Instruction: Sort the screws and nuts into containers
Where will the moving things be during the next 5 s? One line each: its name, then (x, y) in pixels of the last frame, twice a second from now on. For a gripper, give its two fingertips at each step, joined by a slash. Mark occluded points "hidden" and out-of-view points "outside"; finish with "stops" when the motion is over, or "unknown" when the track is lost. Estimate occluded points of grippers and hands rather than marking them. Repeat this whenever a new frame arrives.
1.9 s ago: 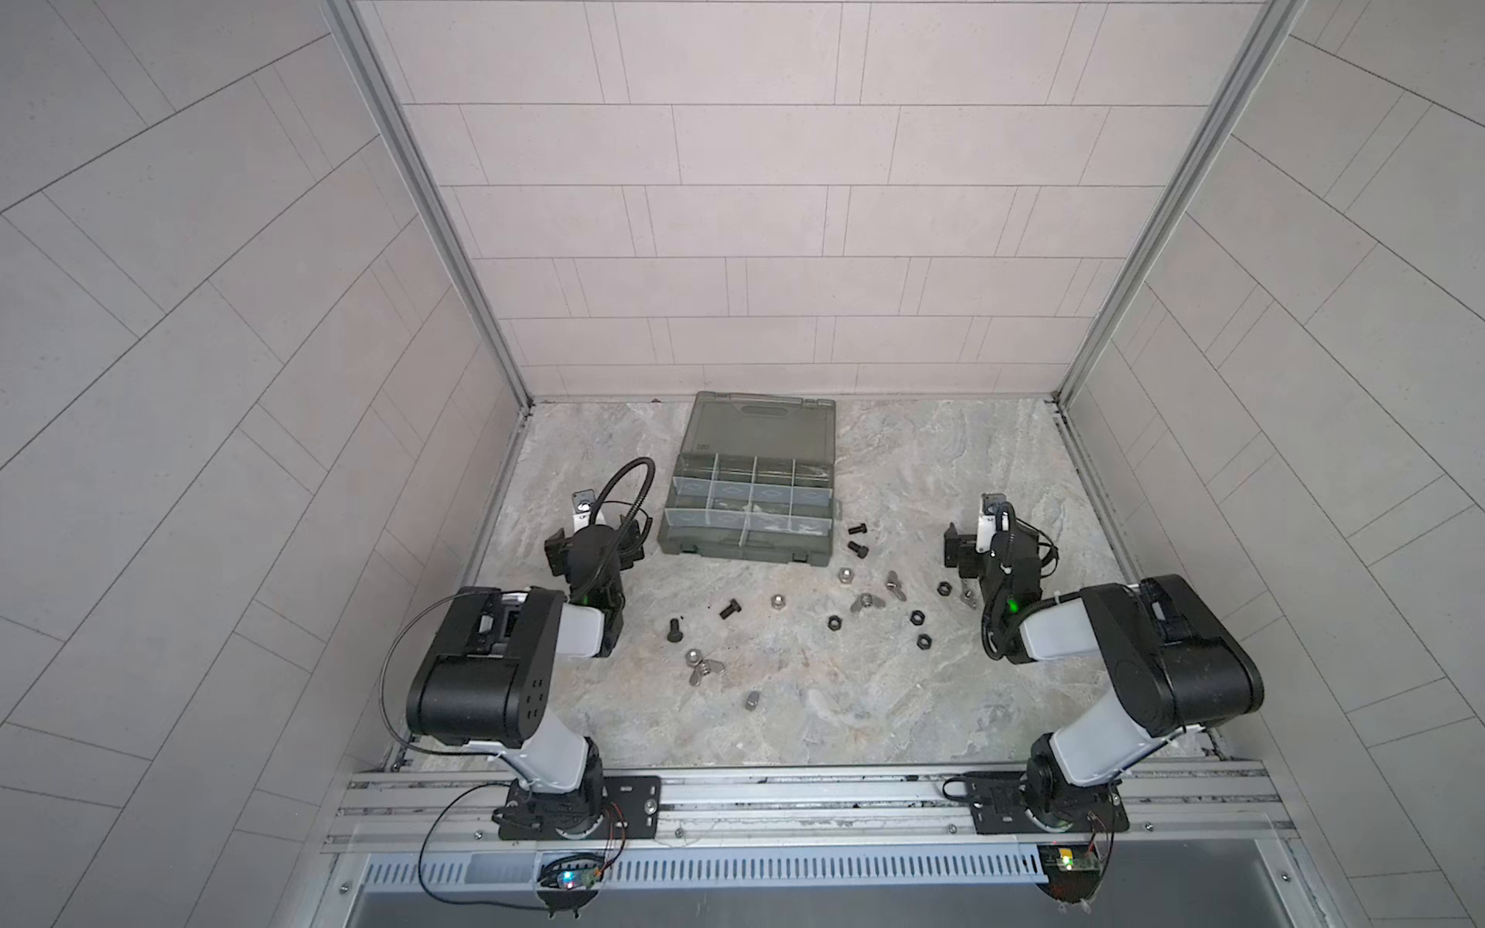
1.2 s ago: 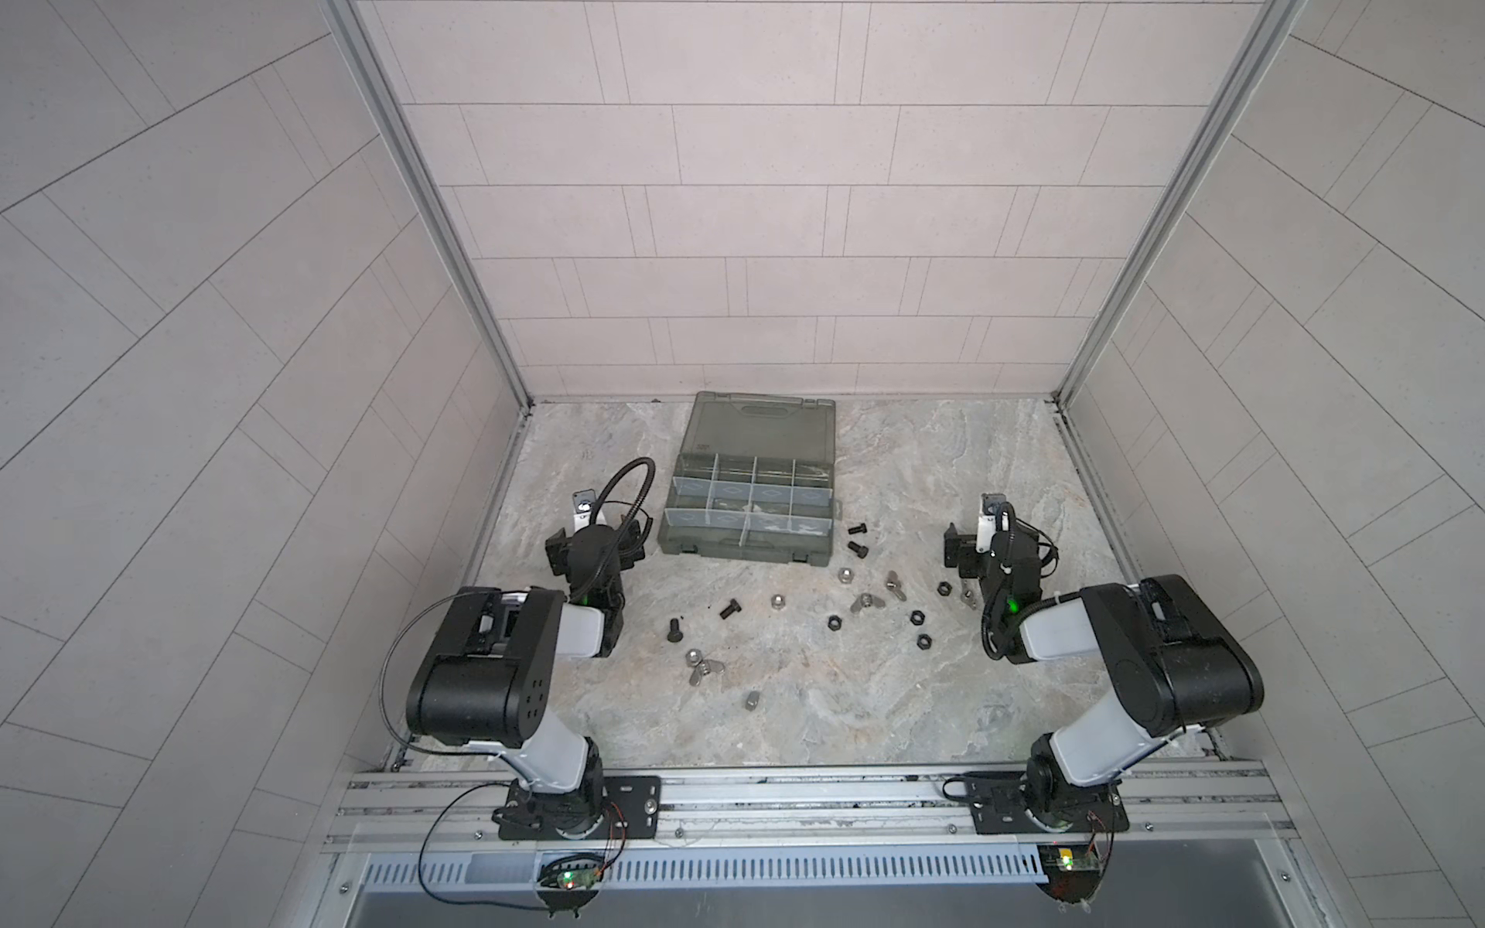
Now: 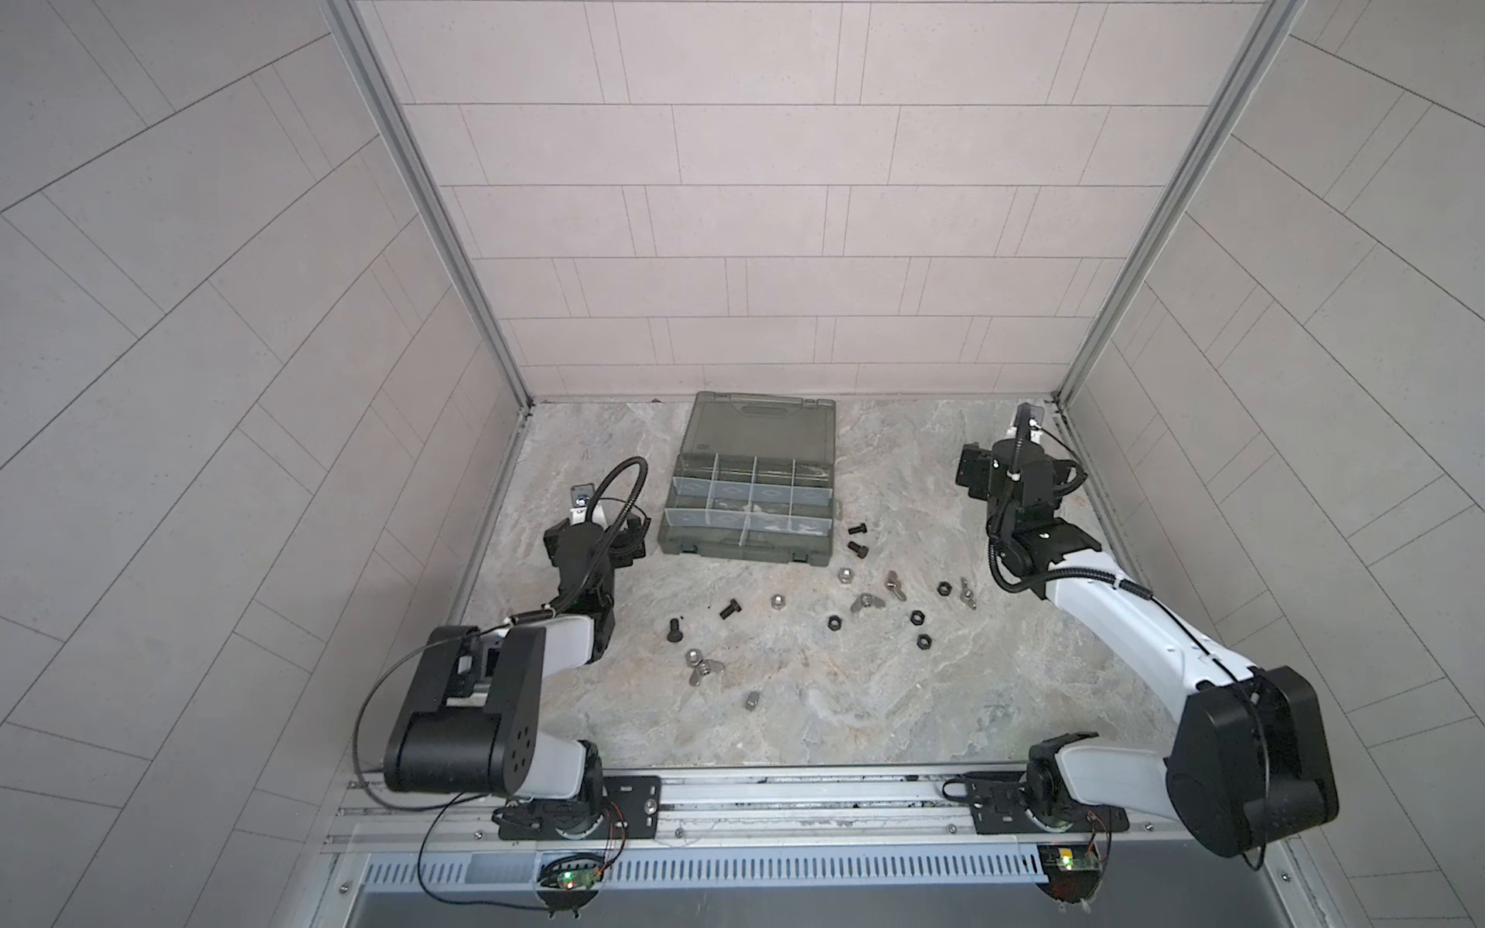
left gripper: (554, 538)/(640, 527) (652, 541)/(701, 543) (742, 569)/(775, 575) (744, 566)/(778, 570) (763, 586)/(796, 592) (776, 599)/(808, 608) (776, 602)/(808, 612) (775, 603)/(807, 612) (774, 602)/(805, 611) stops
right gripper: (963, 469)/(1014, 478) (972, 543)/(1005, 550) (971, 591)/(996, 598) (967, 599)/(990, 603) (966, 599)/(987, 603) (962, 599)/(984, 603) (959, 595)/(981, 600) (960, 594)/(976, 597) (963, 593)/(977, 595) (940, 557)/(954, 559) (872, 514)/(886, 516)

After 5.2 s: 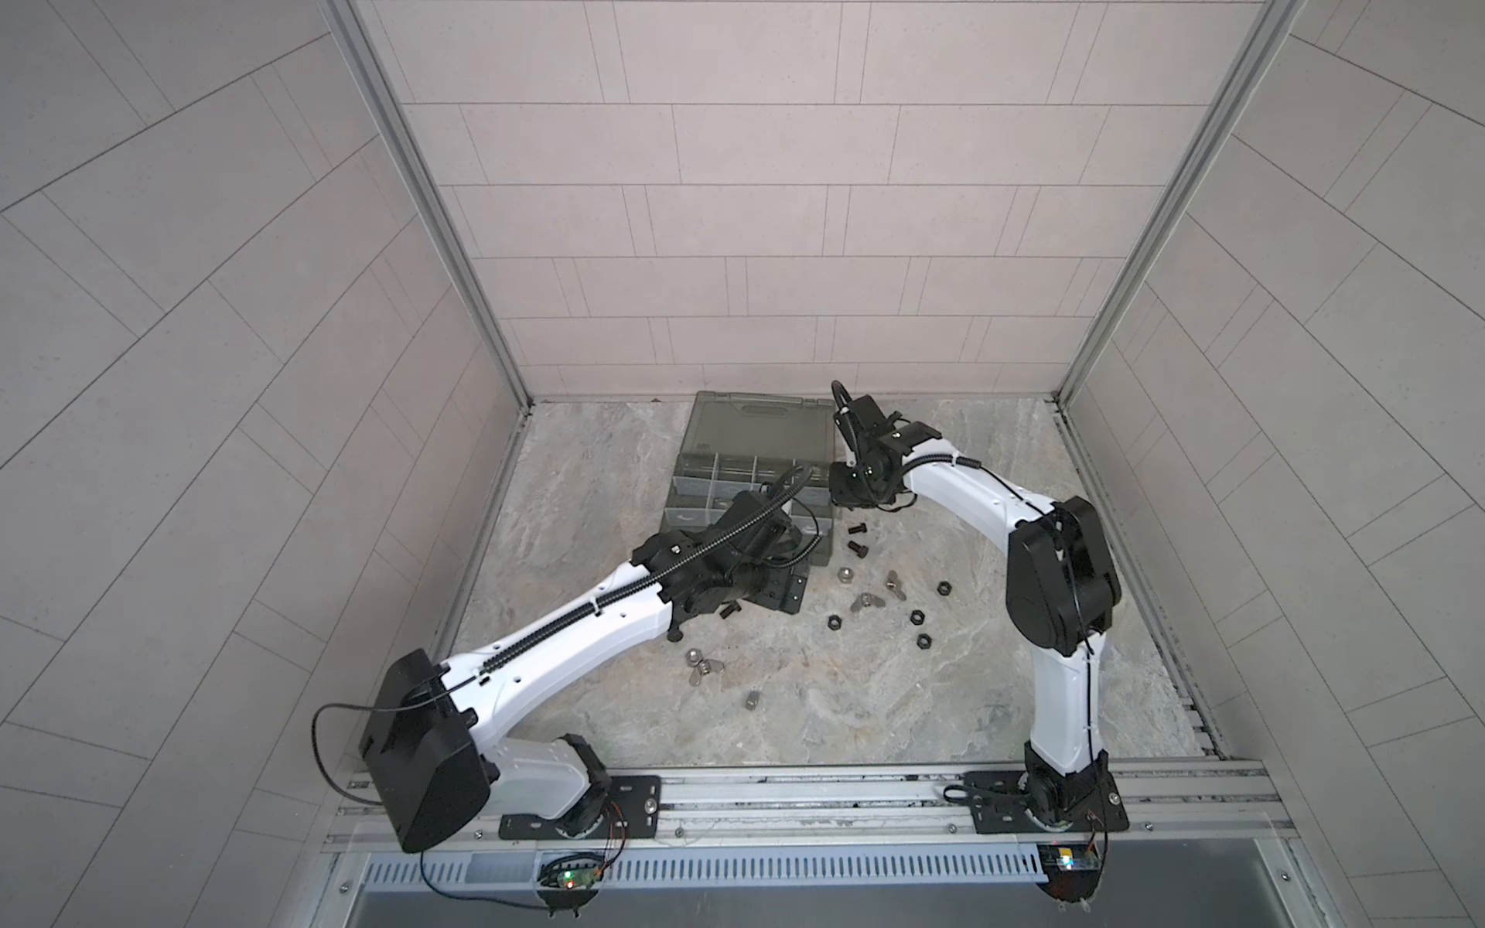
left gripper: (763, 601)/(794, 608) (761, 608)/(789, 617) (765, 611)/(793, 621) (792, 637)/(820, 651) (795, 660)/(823, 673) (753, 667)/(783, 675) (740, 666)/(771, 671) (735, 663)/(765, 666) stops
right gripper: (838, 501)/(851, 503) (812, 501)/(826, 503) (824, 510)/(845, 513) (889, 561)/(910, 564) (904, 592)/(925, 594) (895, 596)/(916, 598) (883, 603)/(903, 605) (872, 602)/(891, 604) (864, 603)/(882, 606) stops

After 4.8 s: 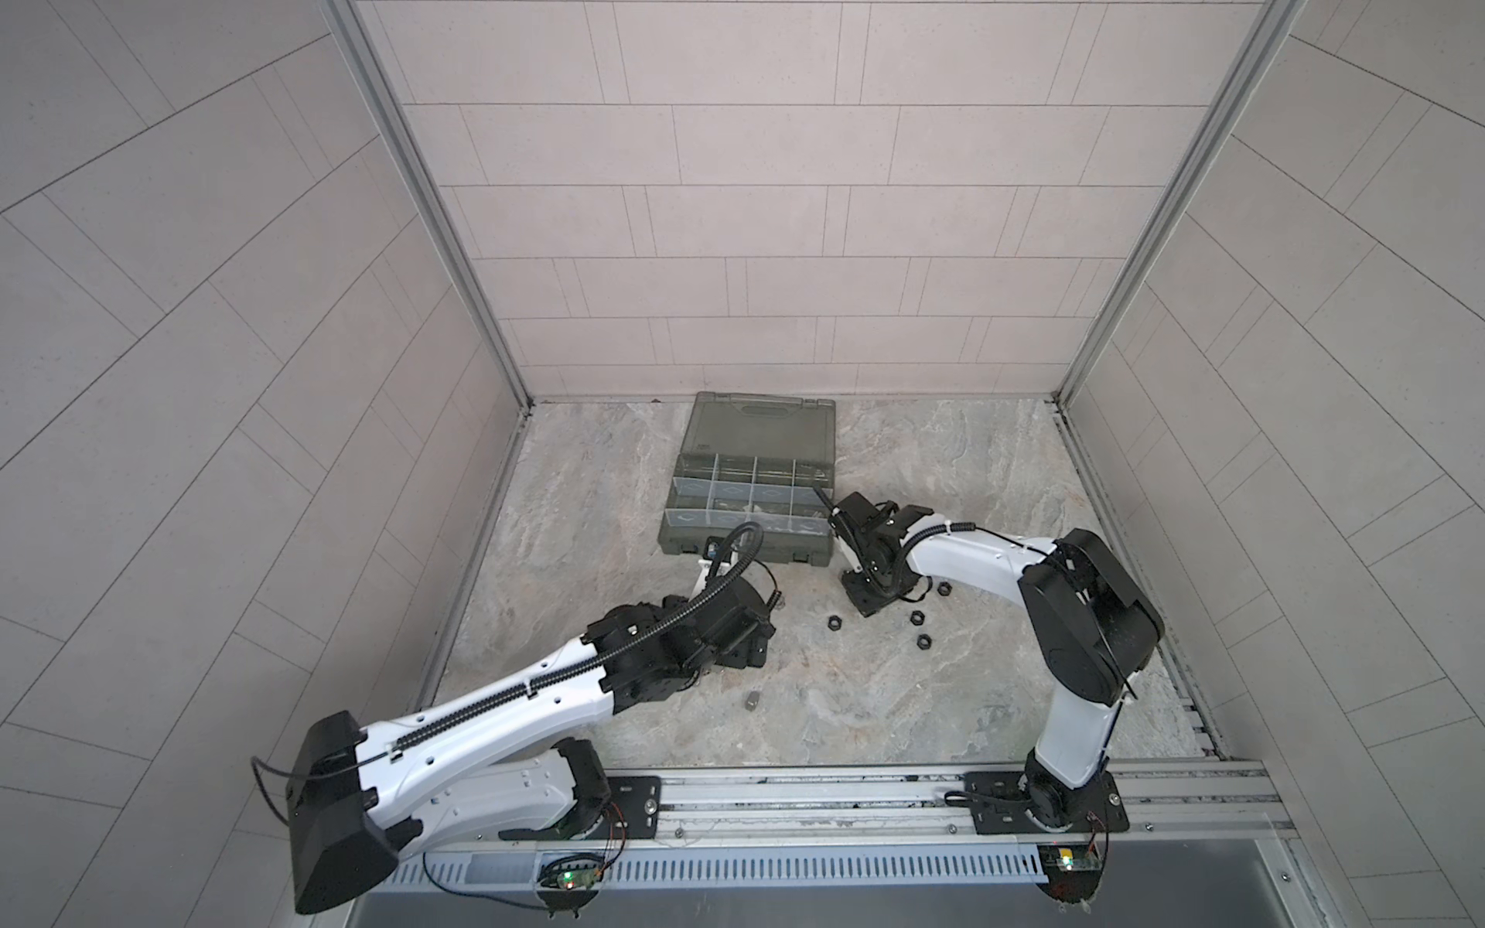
silver wing nut: hidden (865, 603) (867, 603) (868, 588) hidden hidden hidden (817, 510) stops
left gripper: (729, 661)/(759, 664) (724, 659)/(754, 661) (725, 659)/(756, 661) (733, 635)/(763, 638) (740, 587)/(770, 589) (732, 562)/(762, 562) (729, 562)/(759, 562) (715, 588)/(745, 590) (695, 628)/(725, 626) (699, 634)/(729, 633) (710, 630)/(740, 628)
right gripper: (858, 603)/(872, 606) (858, 603)/(872, 603) (860, 603)/(874, 605) (861, 587)/(875, 589) (834, 524)/(848, 525) (812, 497)/(826, 497) (807, 504)/(825, 505) (821, 511)/(842, 513) (857, 564)/(878, 567) (879, 586)/(899, 586) (887, 585)/(904, 585)

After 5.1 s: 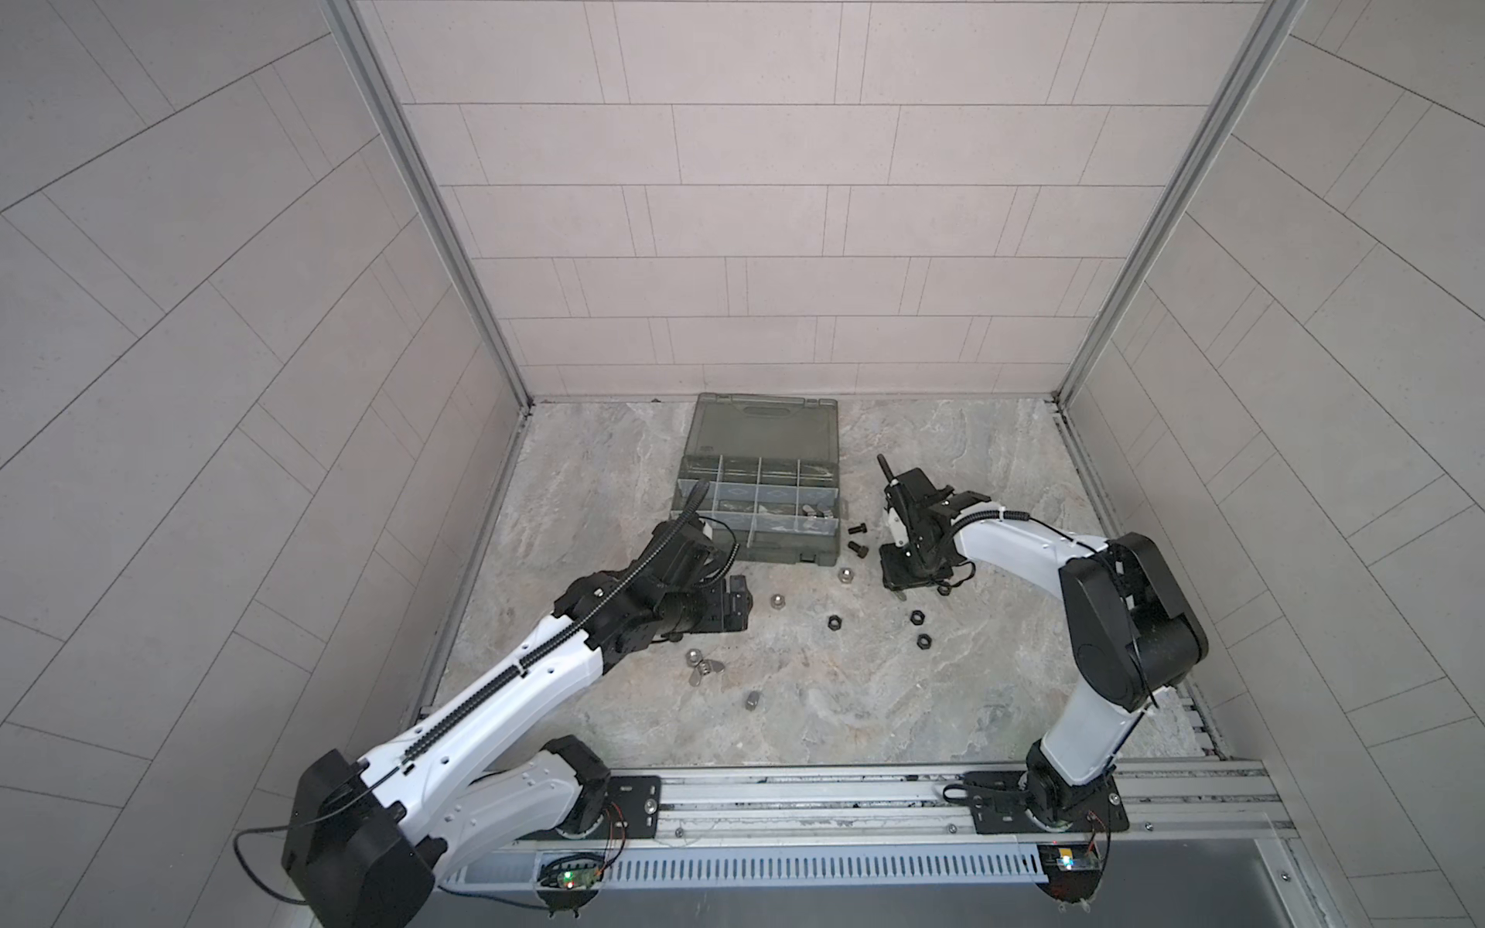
silver wing nut: (896, 585) (896, 585) (898, 582) hidden (821, 503) stops
left gripper: (712, 629)/(742, 626) (712, 629)/(742, 626) (714, 621)/(744, 619) (732, 581)/(762, 581) (743, 558)/(773, 558) (717, 605)/(747, 605) (696, 653)/(726, 653) (694, 677)/(724, 677) stops
right gripper: (889, 585)/(905, 585) (889, 585)/(903, 585) (884, 571)/(898, 571) (847, 513)/(861, 513) (819, 501)/(833, 501) (821, 516)/(839, 520) (833, 538)/(854, 546) (850, 567)/(873, 578) (857, 573)/(880, 585) (861, 573)/(884, 585) (864, 582)/(888, 595)

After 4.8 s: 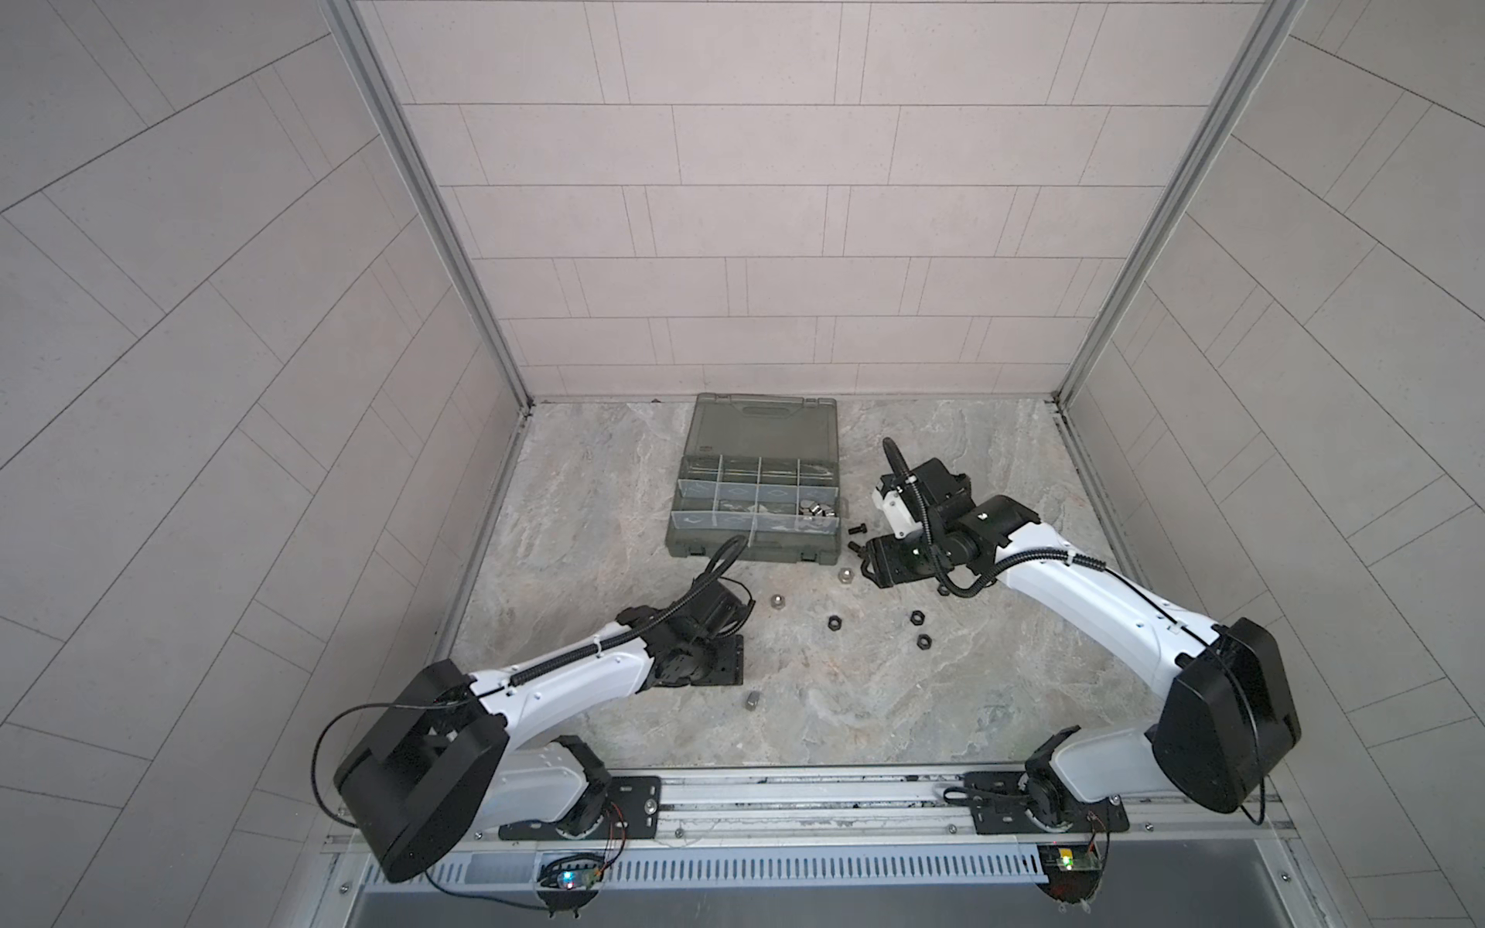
left gripper: (698, 675)/(726, 677) (701, 670)/(723, 673) (703, 666)/(720, 668) (705, 661)/(717, 664) (725, 632)/(736, 635) (787, 544)/(799, 547) (810, 500)/(821, 502) (798, 494)/(810, 496) (796, 496)/(825, 498) (789, 531)/(819, 538) (737, 527)/(767, 531)
right gripper: (863, 573)/(886, 585) (864, 595)/(890, 612) (865, 618)/(894, 639) (865, 640)/(898, 666) (875, 636)/(910, 666) (888, 617)/(921, 650) (901, 605)/(934, 640) (914, 601)/(947, 636) (918, 603)/(951, 638) (898, 585)/(917, 603) (906, 567)/(932, 572)

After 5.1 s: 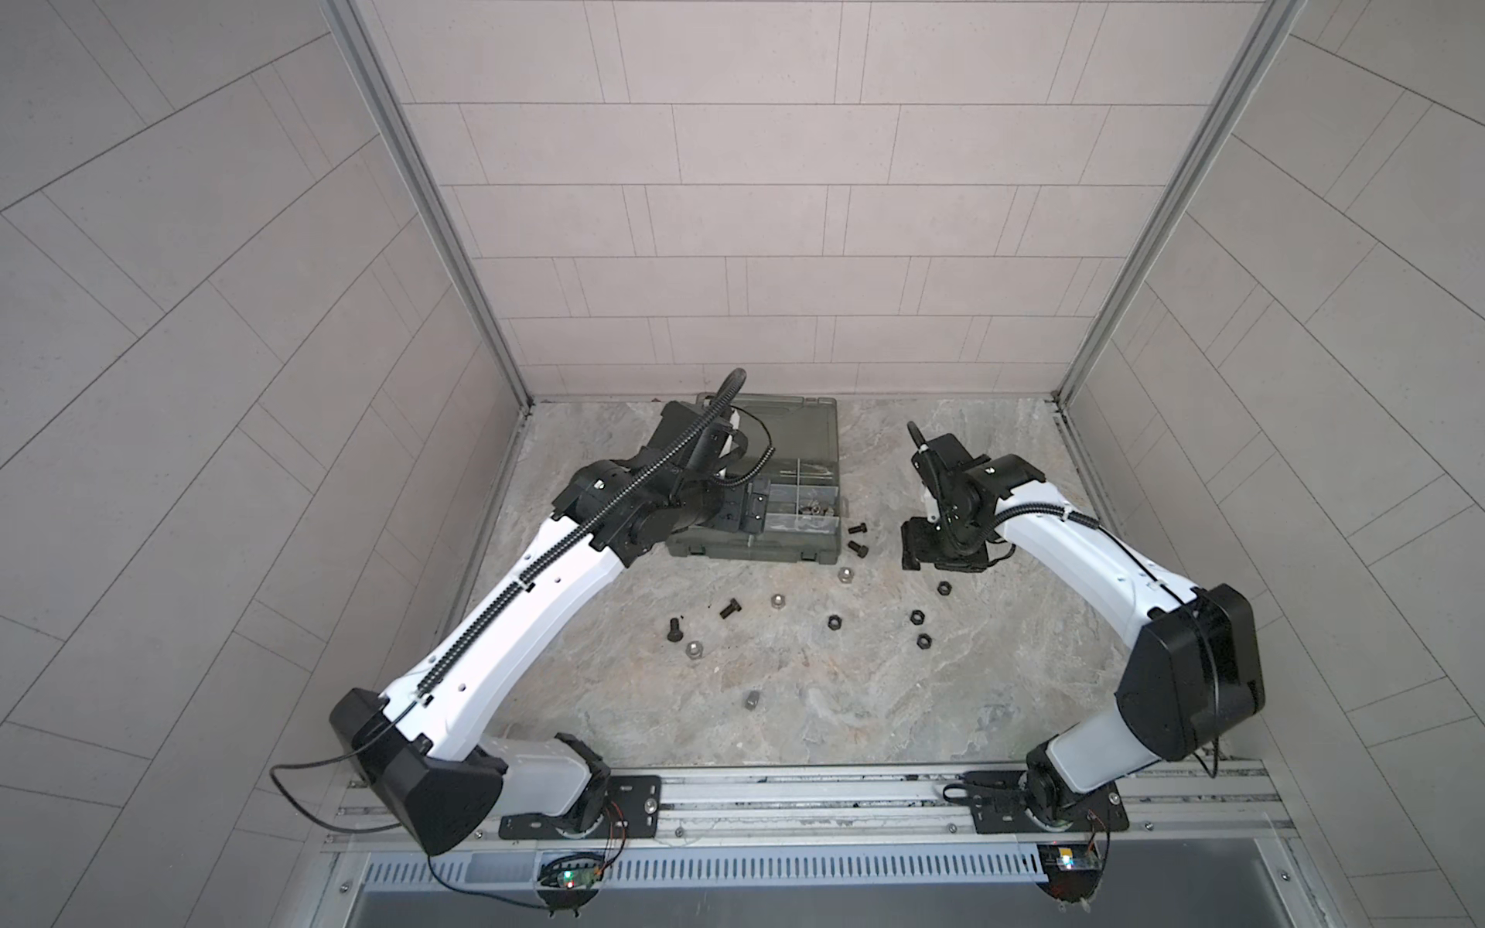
black hex nut: (944, 589) (944, 589) (944, 589) (944, 589) (944, 589) (944, 589) (926, 559) (880, 532) (833, 528) (815, 535) (810, 541)
left gripper: (726, 527)/(756, 529) (731, 490)/(759, 492) (731, 473)/(759, 476) (733, 479)/(762, 482) (736, 486)/(765, 488) (738, 492)/(768, 494) (739, 505)/(770, 507) (732, 523)/(762, 527) (718, 533)/(748, 536) (705, 531)/(735, 533) (703, 529)/(733, 531)
right gripper: (907, 564)/(935, 566) (933, 575)/(965, 578) (933, 573)/(965, 578) (934, 578)/(961, 582) (936, 584)/(956, 585) (937, 589)/(951, 589) (919, 559)/(933, 559) (873, 532)/(887, 532) (826, 528)/(840, 528) (813, 533)/(831, 533) (826, 529)/(851, 529)

